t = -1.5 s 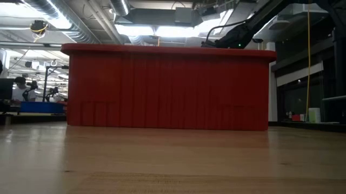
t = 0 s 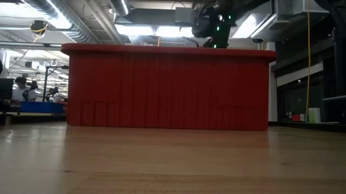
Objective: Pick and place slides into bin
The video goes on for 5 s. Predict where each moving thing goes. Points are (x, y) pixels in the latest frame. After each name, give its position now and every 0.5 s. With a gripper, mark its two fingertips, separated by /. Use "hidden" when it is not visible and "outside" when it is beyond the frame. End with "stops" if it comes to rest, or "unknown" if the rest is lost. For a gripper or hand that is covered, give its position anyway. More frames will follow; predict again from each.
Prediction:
robot's left gripper: outside outside outside outside (85, 10)/(85, 10) (89, 16)/(89, 16) (90, 16)/(90, 16) (92, 20)/(92, 20) stops
robot's right gripper: (209, 77)/(213, 75) (201, 35)/(201, 35) (161, 2)/(161, 3) (139, 1)/(139, 2) (145, 0)/(145, 0) outside outside outside (272, 6)/(272, 6) (274, 20)/(273, 20) (275, 29)/(275, 29)

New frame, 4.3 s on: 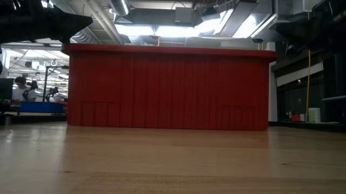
robot's right gripper: (274, 17)/(274, 17) (275, 22)/(275, 22) (277, 35)/(276, 35) stops

